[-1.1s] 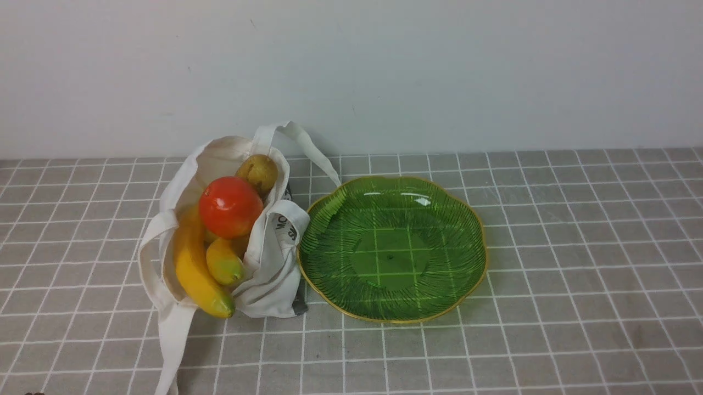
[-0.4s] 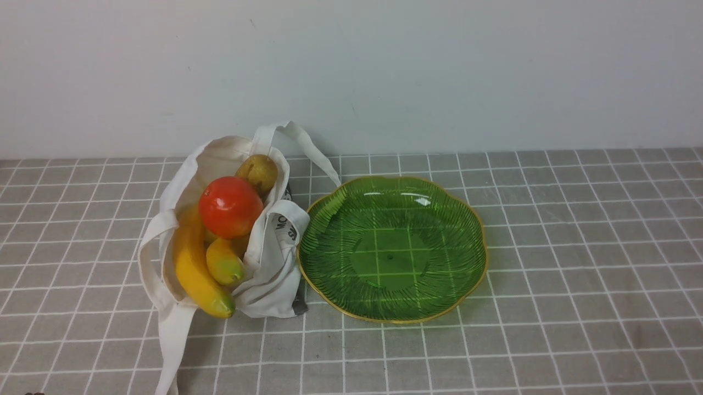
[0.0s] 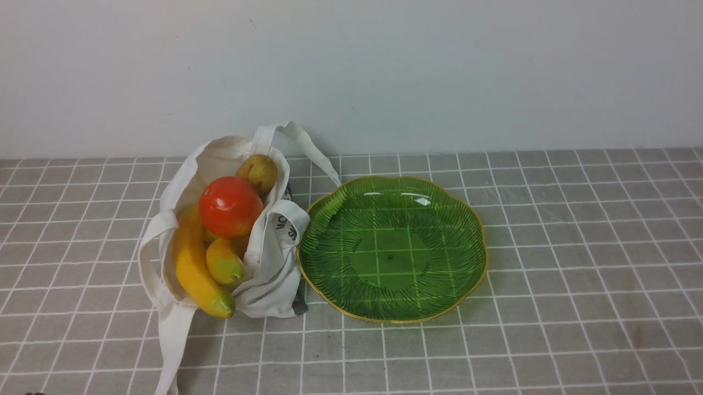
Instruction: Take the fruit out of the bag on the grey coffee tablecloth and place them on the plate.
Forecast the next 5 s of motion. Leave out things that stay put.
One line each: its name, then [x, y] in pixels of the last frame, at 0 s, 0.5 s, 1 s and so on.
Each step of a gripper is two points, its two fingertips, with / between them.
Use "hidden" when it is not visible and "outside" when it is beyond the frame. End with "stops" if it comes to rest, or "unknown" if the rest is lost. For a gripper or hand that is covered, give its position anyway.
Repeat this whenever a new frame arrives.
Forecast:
yellow banana: [225, 237] [225, 237] [225, 237] [225, 237] [225, 237] [225, 237] [227, 239] [235, 238] [233, 208] [215, 157] [327, 166]
round red fruit: [230, 206] [230, 206] [230, 206] [230, 206] [230, 206] [230, 206] [230, 206] [239, 205] [233, 205] [224, 209] [236, 237]
brown kiwi: [256, 176] [256, 176] [256, 176] [256, 176] [256, 176] [256, 176] [256, 176] [270, 178] [279, 185] [277, 192] [278, 192]
yellow lemon-like fruit: [235, 227] [235, 227] [235, 227] [235, 227] [235, 227] [235, 227] [235, 227] [243, 225] [252, 222] [251, 222] [255, 211]
white cloth tote bag: [227, 233] [227, 233] [227, 233] [227, 233] [227, 233] [227, 233] [228, 233] [235, 235] [243, 240] stops
green glass plate: [392, 249] [392, 249] [392, 249] [392, 249] [392, 249] [392, 249] [392, 249] [401, 251] [417, 256] stops
robot's left gripper: outside outside [100, 366]/[100, 366] outside [179, 301]/[192, 299] [191, 289]/[235, 278] [209, 289]/[250, 278] [220, 280]/[244, 273] [167, 256]/[194, 252] [146, 139]/[175, 136] [251, 130]/[277, 125]

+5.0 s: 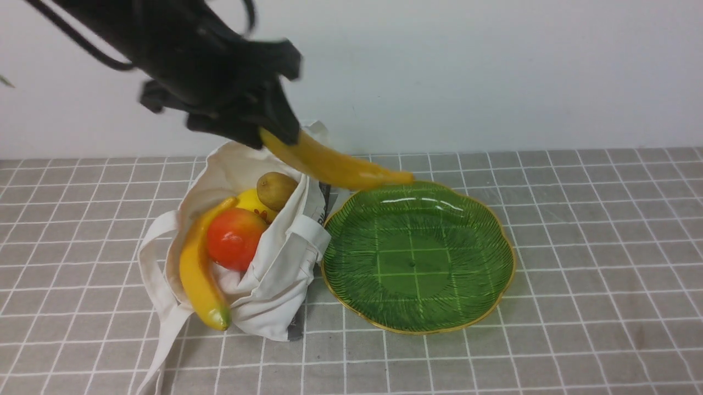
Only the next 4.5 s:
yellow banana: [335, 167] [418, 223] [415, 227] [402, 225] stops
robot's left gripper: [264, 138]/[289, 134] [371, 197]/[403, 199] [318, 120]/[357, 130] [182, 53]/[182, 53] [106, 282]/[106, 282] [130, 367]/[130, 367] [105, 380]/[105, 380] [21, 394]/[21, 394] outside outside

